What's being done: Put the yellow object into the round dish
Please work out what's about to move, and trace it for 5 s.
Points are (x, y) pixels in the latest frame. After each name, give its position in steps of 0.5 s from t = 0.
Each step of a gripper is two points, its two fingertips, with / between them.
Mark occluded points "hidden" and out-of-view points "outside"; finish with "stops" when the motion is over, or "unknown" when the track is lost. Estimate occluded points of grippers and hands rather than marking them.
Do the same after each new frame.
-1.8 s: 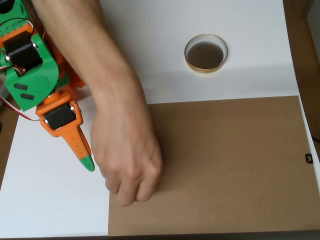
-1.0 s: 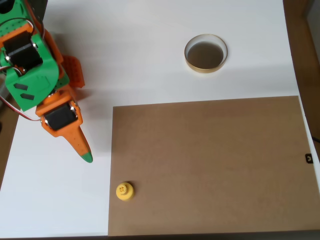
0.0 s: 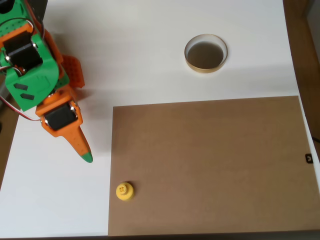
gripper: (90, 159)/(91, 161) (90, 159)/(91, 161) (90, 159)/(90, 160) (90, 159)/(90, 160) (90, 159)/(90, 160) (90, 159)/(90, 160) (87, 159)/(90, 163) (86, 158)/(90, 163) (85, 158)/(89, 164) (82, 158)/(85, 164) (79, 162)/(81, 170)

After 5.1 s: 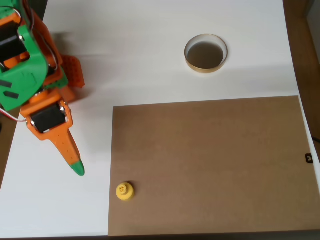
yellow knobbed cylinder: (125, 191) (125, 191) (125, 191) (125, 191) hidden hidden hidden (115, 159) (131, 123) (165, 89) (184, 68)
gripper: (80, 164)/(82, 174) (90, 170)/(97, 188) (109, 174)/(121, 194) (117, 177)/(134, 202) (120, 180)/(134, 202) (124, 187)/(129, 196) (122, 186)/(127, 194) (113, 160)/(118, 165) (132, 125)/(139, 127) (164, 91)/(174, 90) (181, 70)/(191, 68)

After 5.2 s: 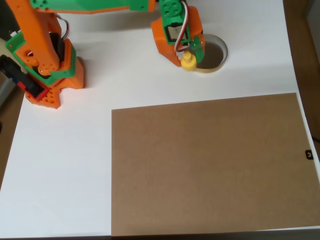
yellow knobbed cylinder: (189, 61) (196, 50) (204, 47) (207, 49) (209, 50) hidden (209, 50) stops
gripper: (183, 66)/(193, 63) (190, 54)/(199, 51) (198, 51)/(207, 48) (201, 52)/(211, 48) (203, 54)/(221, 48) (203, 76)/(225, 73) (152, 143)/(169, 150) (117, 164)/(129, 175) (97, 164)/(106, 176) (90, 165)/(97, 177) (94, 159)/(102, 169)

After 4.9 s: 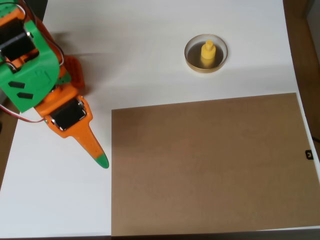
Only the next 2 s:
gripper: (97, 158)/(105, 167) (92, 161)/(98, 170) (93, 159)/(97, 166) (86, 162)/(89, 171) (78, 165)/(79, 175)

